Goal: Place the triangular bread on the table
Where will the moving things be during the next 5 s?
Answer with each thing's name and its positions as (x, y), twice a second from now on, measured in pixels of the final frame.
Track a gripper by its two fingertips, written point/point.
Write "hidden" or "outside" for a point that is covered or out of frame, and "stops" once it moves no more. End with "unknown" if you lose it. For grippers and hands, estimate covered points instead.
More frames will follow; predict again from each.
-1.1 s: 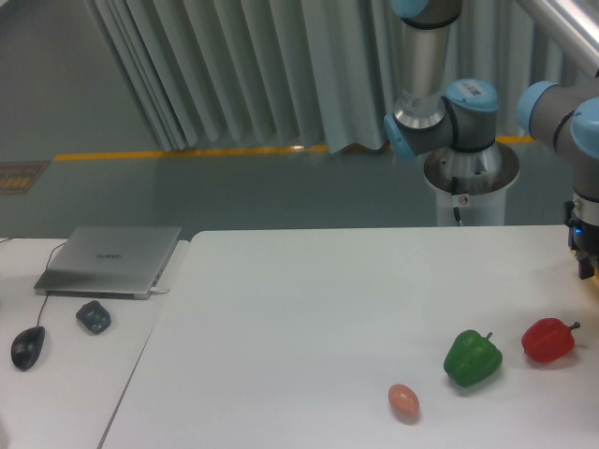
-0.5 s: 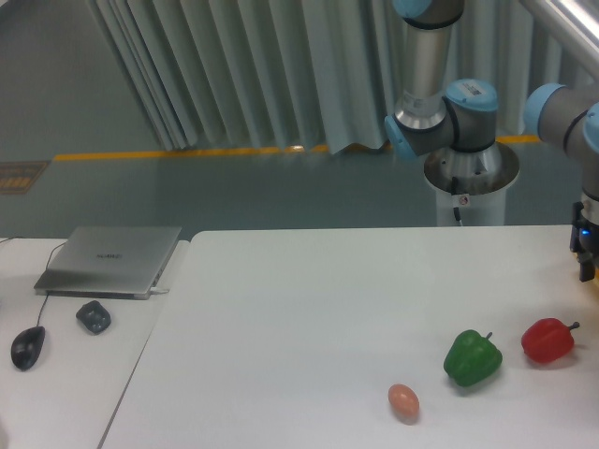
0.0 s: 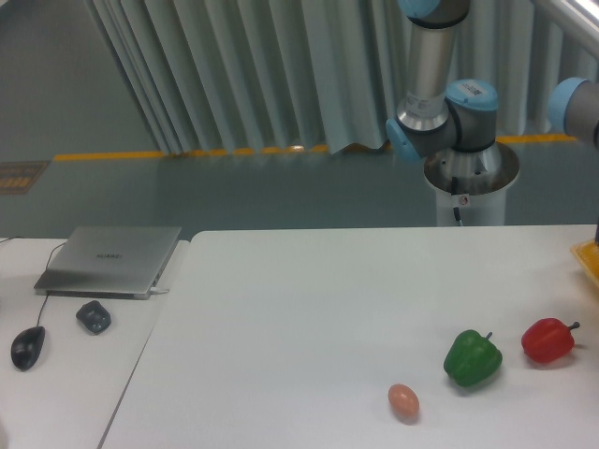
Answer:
gripper: outside outside outside outside outside outside outside outside outside outside (586, 346)/(579, 342)

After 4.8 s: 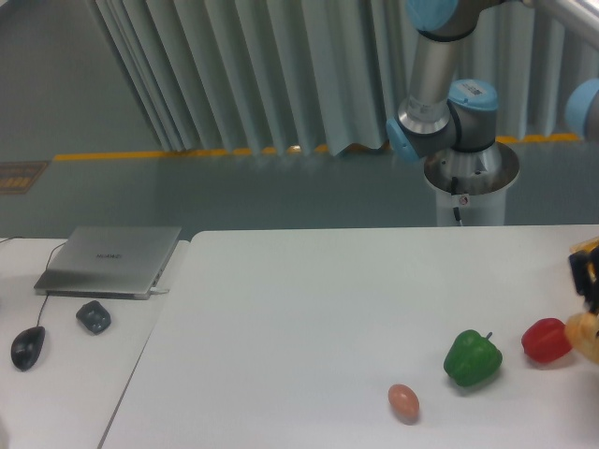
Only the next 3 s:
triangular bread: (593, 339) (571, 377) (565, 391) (547, 403) (520, 418) (514, 421) (514, 421)
gripper: outside/(594, 323) (573, 378)/(565, 374) (570, 387)/(560, 383) outside/(540, 365) outside/(539, 365) outside/(561, 342) outside/(580, 301)

